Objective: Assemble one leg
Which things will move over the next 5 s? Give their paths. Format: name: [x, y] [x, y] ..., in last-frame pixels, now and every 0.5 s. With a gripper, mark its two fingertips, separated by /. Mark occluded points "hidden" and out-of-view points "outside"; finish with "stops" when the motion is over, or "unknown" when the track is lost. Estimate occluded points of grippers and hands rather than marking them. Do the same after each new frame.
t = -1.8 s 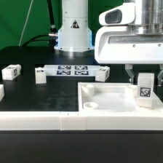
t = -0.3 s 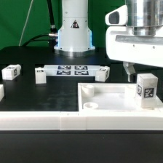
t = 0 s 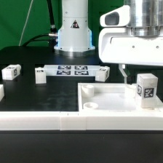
gripper: [133, 84]/outside [131, 86]/outside [137, 85]/[157, 84] [139, 85]/[154, 85] [141, 84]/[151, 87] [144, 84]/[149, 88] [142, 81]/[157, 89] [136, 83]/outside [133, 85]/outside [133, 86]/[162, 84] [140, 86]/[154, 85]

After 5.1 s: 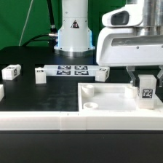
gripper: [139, 86]/[154, 86] [140, 85]/[153, 87] [141, 84]/[150, 87] [147, 84]/[149, 88] [149, 84]/[149, 89] [147, 82]/[151, 91] [139, 83]/[162, 89] [132, 84]/outside [138, 85]/[158, 85] [139, 85]/[154, 85] [139, 84]/[152, 86]

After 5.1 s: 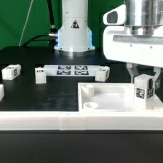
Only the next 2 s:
white square tabletop: [119, 99] [119, 99] [117, 99] [114, 97] [116, 99]
gripper: [140, 84]/[152, 86] [144, 83]/[151, 87] [147, 83]/[146, 87] [146, 83]/[144, 87] [147, 82]/[144, 90]

